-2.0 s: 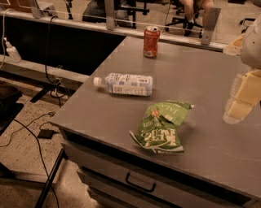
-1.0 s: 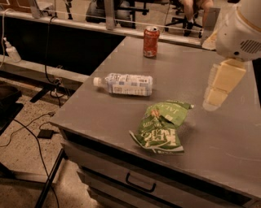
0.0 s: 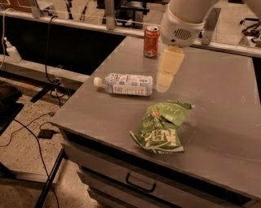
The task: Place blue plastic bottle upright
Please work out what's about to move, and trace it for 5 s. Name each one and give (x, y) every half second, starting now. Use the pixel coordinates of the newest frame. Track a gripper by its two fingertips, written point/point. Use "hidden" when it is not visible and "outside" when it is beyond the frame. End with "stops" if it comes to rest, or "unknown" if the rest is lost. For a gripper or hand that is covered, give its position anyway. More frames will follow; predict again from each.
clear plastic bottle with blue label: (125, 84) (125, 84) (125, 84) (125, 84) (125, 84) (124, 84) (119, 83) (121, 78) (124, 71) (129, 65) (137, 58)
robot gripper: (162, 90)/(161, 43) (145, 93)/(146, 50) (135, 96)/(137, 56) (130, 97)/(132, 60) (124, 99)/(126, 64) (120, 93)/(122, 74) (116, 90)/(117, 74) (117, 86)/(119, 69) (121, 78)/(124, 62) (125, 73)/(129, 57) (132, 66)/(137, 50)

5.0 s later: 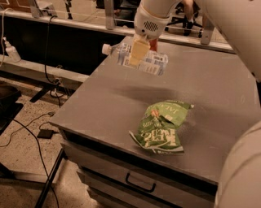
clear plastic bottle with blue label: (137, 58) (138, 54) (138, 52) (137, 49) (134, 47) (132, 50) (130, 54) (127, 50) (125, 48) (130, 53) (132, 56)
robot gripper: (132, 66)/(137, 50) (133, 62)/(137, 46) (133, 59)/(137, 42) (134, 57)/(136, 40) (133, 56)/(135, 41) (130, 59)/(133, 44) (128, 61)/(131, 47) (125, 59)/(129, 45) (123, 57)/(127, 44) (128, 61)/(132, 48) (130, 63)/(134, 51)

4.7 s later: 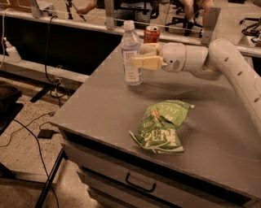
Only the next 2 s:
clear plastic bottle with blue label: (132, 54) (133, 57) (132, 59) (123, 68) (102, 95)
robot gripper: (130, 62)/(133, 50) (131, 64)/(134, 52) (130, 66)/(134, 52) (131, 69)/(135, 50) (136, 76)/(139, 46)

